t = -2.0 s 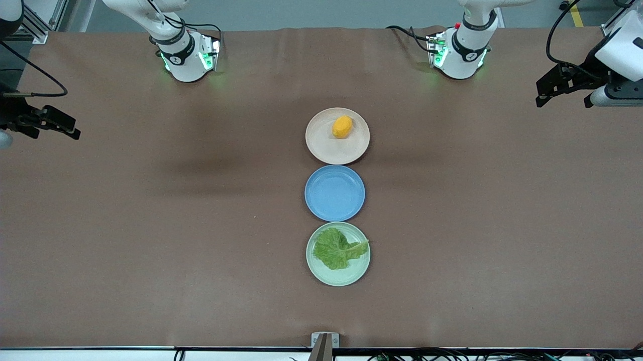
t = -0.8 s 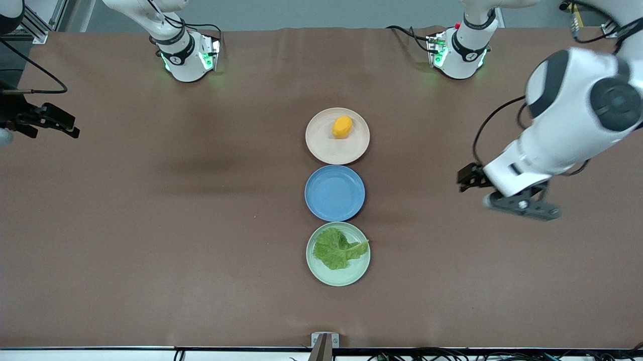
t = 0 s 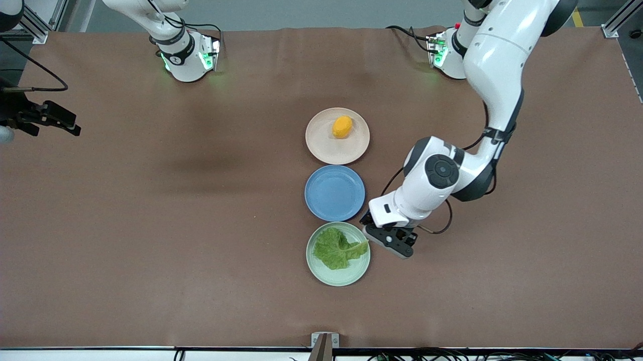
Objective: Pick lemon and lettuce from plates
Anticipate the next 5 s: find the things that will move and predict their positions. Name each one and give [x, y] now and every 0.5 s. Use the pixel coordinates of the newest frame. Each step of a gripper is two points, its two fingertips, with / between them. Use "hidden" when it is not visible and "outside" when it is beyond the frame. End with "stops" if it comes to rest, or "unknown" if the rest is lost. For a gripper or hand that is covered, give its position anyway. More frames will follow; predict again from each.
yellow lemon: [343, 126] [343, 126] [343, 126] [343, 126] [343, 126] [343, 126] [343, 126] [343, 126] [342, 128] [323, 143] [267, 178]
green lettuce leaf: [339, 249] [339, 249] [336, 249] [355, 246] [402, 239] [441, 231] [448, 222] stops
robot's left gripper: [365, 232]/[390, 247] [344, 241]/[361, 255] [346, 243]/[357, 254] [351, 252]/[352, 253] [391, 246]/[392, 247] [464, 219]/[465, 220] [461, 208]/[467, 210] [483, 203]/[511, 210] [513, 152]/[550, 151] [547, 125]/[592, 124] [546, 113]/[590, 111]
robot's right gripper: [39, 133]/[78, 132] [42, 130]/[80, 129] [46, 141]/[84, 141] [84, 154]/[115, 157] [164, 137]/[193, 149] [264, 123]/[288, 138] [313, 117]/[334, 131] [328, 116]/[347, 129] [335, 122]/[349, 131] [327, 134]/[340, 142] [258, 178]/[275, 185]

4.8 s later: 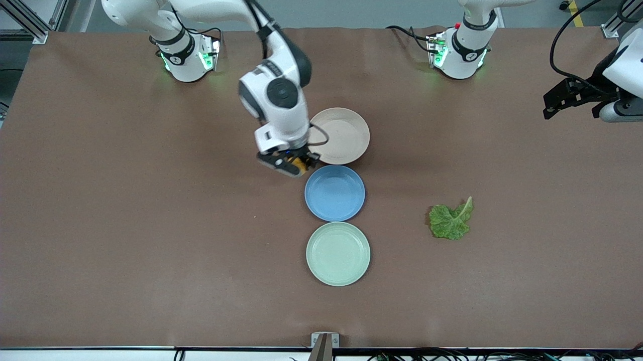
yellow lemon: [297, 163] [227, 197] [193, 207] [186, 210] stops
robot's left gripper: [547, 115]/[591, 114] [544, 113]/[588, 112] [522, 118]/[565, 120] [521, 118]/[565, 120] [520, 116]/[564, 116] [520, 116]/[563, 117] [520, 116]/[563, 117] [518, 117]/[561, 117] [517, 118]/[560, 118] [521, 118]/[564, 119] [523, 118]/[566, 119]
robot's right gripper: [290, 161]/[306, 168] [221, 190]/[238, 195] [185, 202]/[202, 204] [174, 209]/[190, 208] [175, 211]/[191, 211] [165, 217]/[191, 216] [124, 210]/[153, 211] [87, 201]/[120, 203] [78, 193]/[113, 195] [54, 178]/[90, 179] [39, 159]/[77, 158]

